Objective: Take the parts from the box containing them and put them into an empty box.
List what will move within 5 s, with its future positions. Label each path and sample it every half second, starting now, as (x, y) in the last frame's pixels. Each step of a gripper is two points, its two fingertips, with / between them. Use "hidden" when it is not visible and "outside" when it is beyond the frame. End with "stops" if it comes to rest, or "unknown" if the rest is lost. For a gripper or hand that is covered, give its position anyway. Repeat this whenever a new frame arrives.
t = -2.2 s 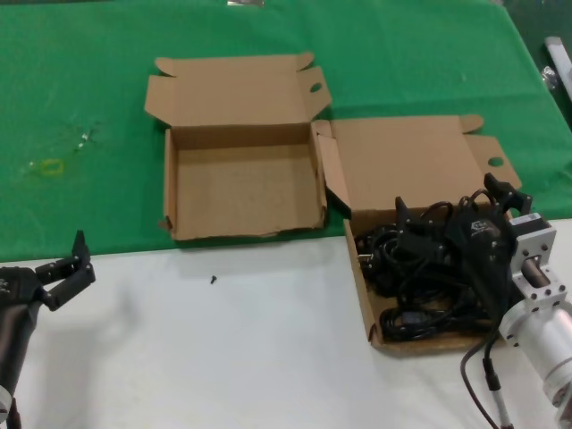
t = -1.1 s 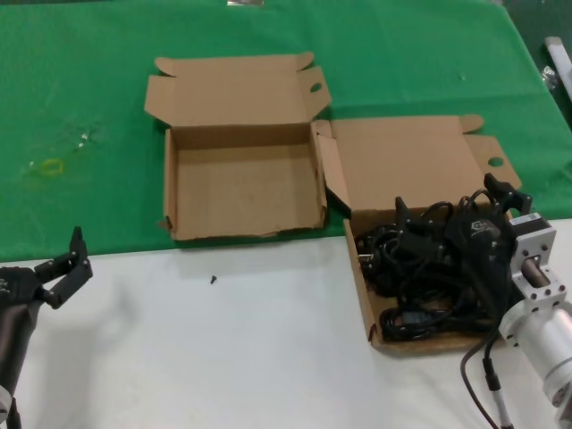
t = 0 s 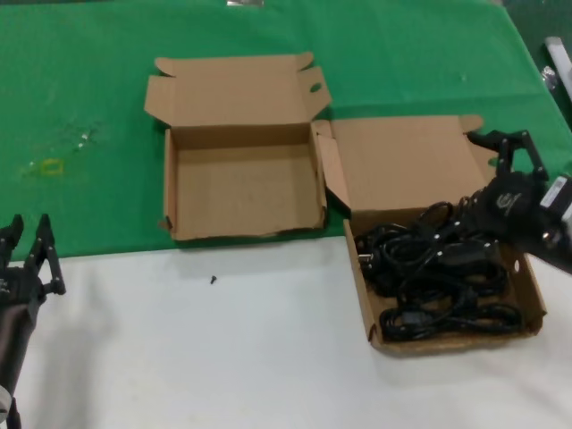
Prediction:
black coiled power cord: (430, 239) (430, 239) (430, 239) (430, 238) (431, 236) (432, 235) (435, 231) (447, 201) (415, 166) (344, 154) (265, 154)
robot's left gripper: (19, 224)/(49, 222) (29, 222)/(39, 222) stops
robot's right gripper: (416, 219)/(473, 139) (451, 263)/(467, 168) (464, 277)/(463, 186) (455, 273)/(450, 187) (446, 265)/(440, 191) (438, 256)/(434, 215) (439, 244)/(438, 225) (456, 217)/(456, 203) (425, 167)/(426, 153) (334, 156)/(334, 142) (269, 159)/(269, 146)

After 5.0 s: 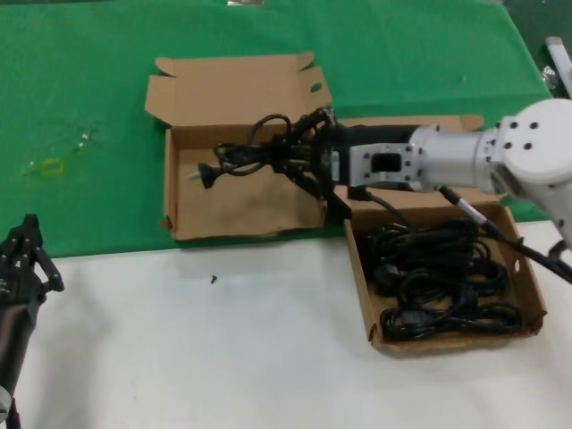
black coiled power cord: (265, 154) (240, 158) (248, 161) (251, 166) (248, 173) stops
robot's left gripper: (31, 222)/(38, 222) (31, 222)/(38, 222) (31, 222)/(38, 222) (31, 222)/(38, 222) (31, 222)/(38, 222) (31, 222)/(38, 222) (31, 222)/(38, 222) (29, 222)/(39, 222) (15, 225)/(52, 223) outside/(67, 226) outside/(79, 231)
robot's right gripper: (269, 159)/(269, 146) (243, 166)/(242, 153) (247, 171)/(246, 159) (252, 173)/(251, 159) (256, 176)/(255, 150) (270, 185)/(270, 124) (294, 185)/(299, 101) (292, 189)/(306, 98) (291, 187)/(328, 101) (306, 185)/(363, 112) (336, 186)/(410, 132)

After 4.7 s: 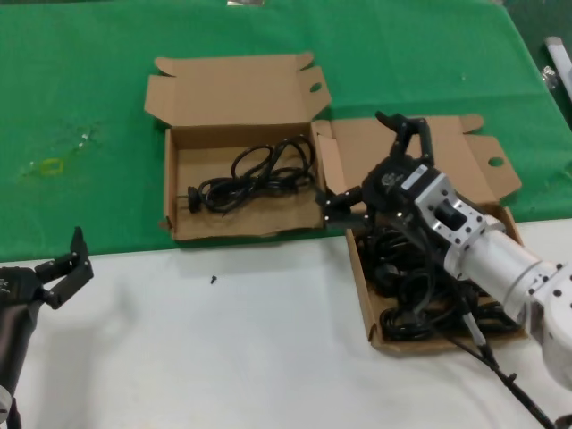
robot's right gripper: (316, 185)/(381, 119) (353, 189)/(431, 143) (399, 200)/(484, 176) (404, 202)/(489, 180) stops

